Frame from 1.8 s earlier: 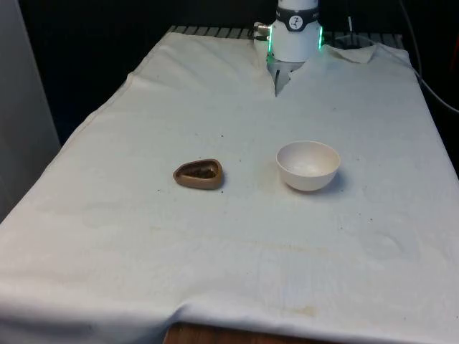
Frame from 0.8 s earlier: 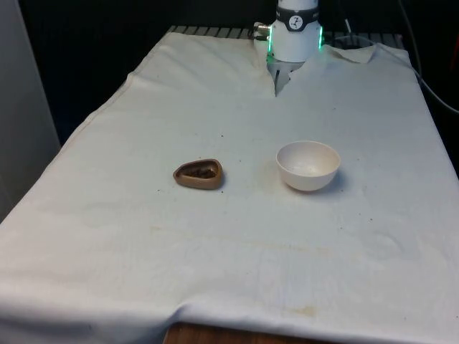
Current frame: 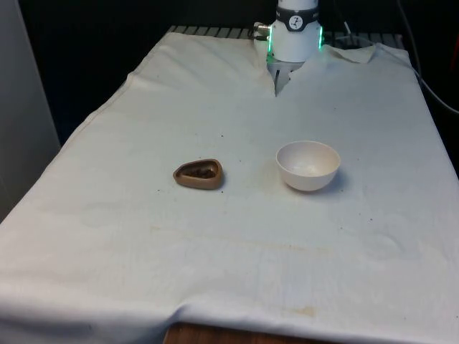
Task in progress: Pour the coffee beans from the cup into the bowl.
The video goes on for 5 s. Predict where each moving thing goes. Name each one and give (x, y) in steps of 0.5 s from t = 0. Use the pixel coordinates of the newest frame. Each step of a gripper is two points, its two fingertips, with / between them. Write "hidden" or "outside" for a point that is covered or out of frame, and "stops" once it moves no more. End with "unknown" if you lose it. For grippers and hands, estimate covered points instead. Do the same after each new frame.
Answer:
black robot gripper: outside (237, 6)/(295, 9) (236, 43)/(293, 47) (225, 75)/(280, 80) (214, 104)/(268, 110) (208, 121)/(260, 128) (207, 140)/(259, 146) (209, 154)/(259, 157) (207, 165)/(256, 165) (201, 171)/(250, 171) (201, 171)/(250, 171)

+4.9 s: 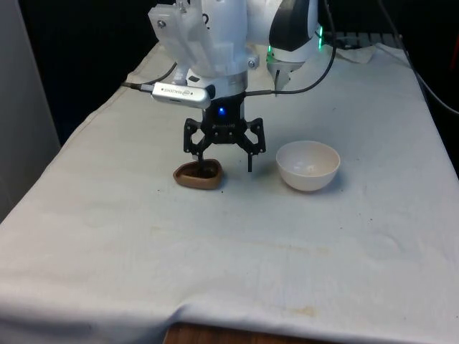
brown wooden cup: (199, 174) (199, 174) (199, 174) (199, 174) (199, 174) (199, 174) (204, 173) (206, 168) (208, 163) (210, 158) (216, 142)
dark coffee beans: (200, 173) (200, 173) (200, 173) (200, 173) (200, 173) (201, 173) (205, 172) (207, 167) (210, 162) (212, 157) (217, 141)
black robot gripper: (202, 171)/(250, 171) (201, 171)/(250, 171) (201, 171)/(250, 171) (201, 171)/(250, 171) (201, 171)/(250, 171) (205, 172)/(248, 172) (221, 176)/(234, 176) (226, 172)/(233, 173) (229, 168)/(235, 168) (231, 163)/(237, 163) (237, 146)/(244, 147)

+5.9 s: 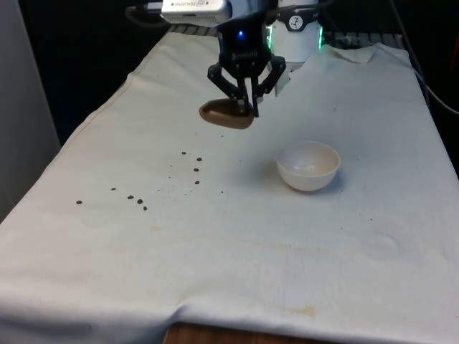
brown wooden cup: (227, 114) (245, 108) (263, 103) (283, 99) (305, 98) (322, 98) (337, 101) (343, 105) (342, 107) (344, 108) (342, 104)
dark coffee beans: (228, 113) (246, 108) (265, 102) (284, 98) (306, 97) (323, 98) (336, 100) (342, 104) (341, 106) (343, 107) (341, 102)
black robot gripper: (249, 117)/(257, 117) (268, 110)/(275, 109) (287, 103)/(294, 102) (307, 98)/(314, 96) (329, 95)/(336, 93) (347, 93)/(354, 91) (361, 93)/(367, 89) (366, 95)/(372, 91) (364, 94)/(370, 90) (365, 93)/(371, 88) (361, 87)/(366, 82)

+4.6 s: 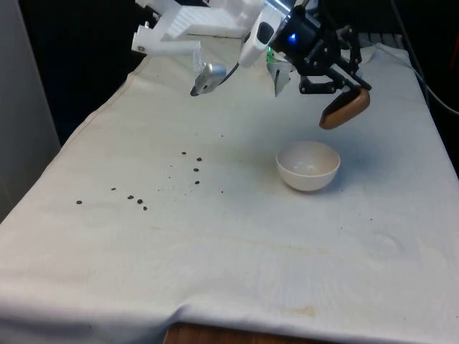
brown wooden cup: (345, 108) (342, 102) (340, 96) (340, 88) (340, 80) (340, 72) (335, 63) (329, 55) (329, 49) (329, 44) (331, 42)
dark coffee beans: (344, 107) (340, 101) (337, 96) (336, 89) (336, 82) (335, 76) (323, 103) (307, 151) (307, 160) (308, 169) (308, 173)
black robot gripper: (366, 93)/(371, 88) (360, 86)/(365, 80) (356, 77)/(360, 72) (354, 68)/(358, 62) (353, 57)/(355, 51) (351, 47)/(352, 41) (343, 38)/(344, 32) (335, 30)/(335, 23) (333, 23)/(333, 16) (332, 17)/(331, 10) (334, 14)/(333, 7)

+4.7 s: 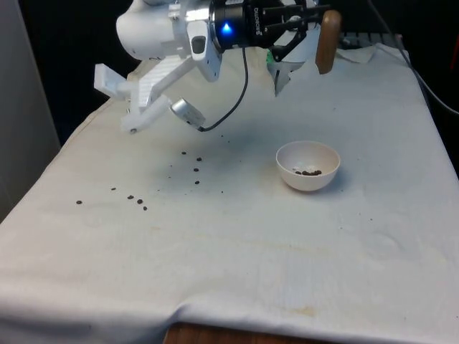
brown wooden cup: (328, 42) (332, 42) (336, 44) (337, 46) (334, 43) (332, 40) (334, 42) (336, 43) (333, 48) (328, 57) (323, 65)
black robot gripper: (331, 14)/(331, 7) (336, 14)/(335, 7) (341, 16)/(340, 9) (342, 20)/(341, 13) (337, 17)/(335, 10) (333, 15)/(332, 7) (336, 16)/(335, 9) (339, 17)/(339, 11) (338, 25)/(337, 19) (335, 34)/(335, 28) (332, 42)/(333, 35)

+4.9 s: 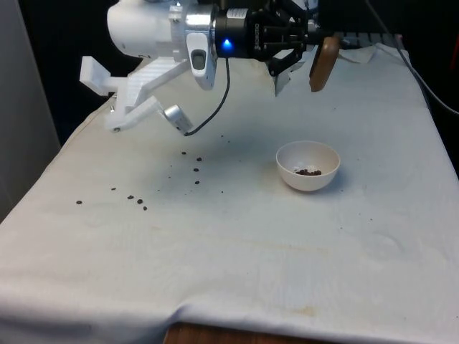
brown wooden cup: (324, 64) (320, 71) (313, 79) (306, 87) (298, 96) (290, 104) (281, 110) (271, 117) (261, 122) (251, 127) (242, 132)
black robot gripper: (333, 41)/(334, 34) (331, 47)/(333, 40) (324, 57)/(327, 50) (318, 66)/(321, 59) (312, 76)/(315, 70) (305, 85)/(308, 80) (297, 94)/(301, 89) (288, 102)/(292, 97) (278, 109)/(283, 104) (269, 116)/(274, 112) (260, 122)/(266, 118)

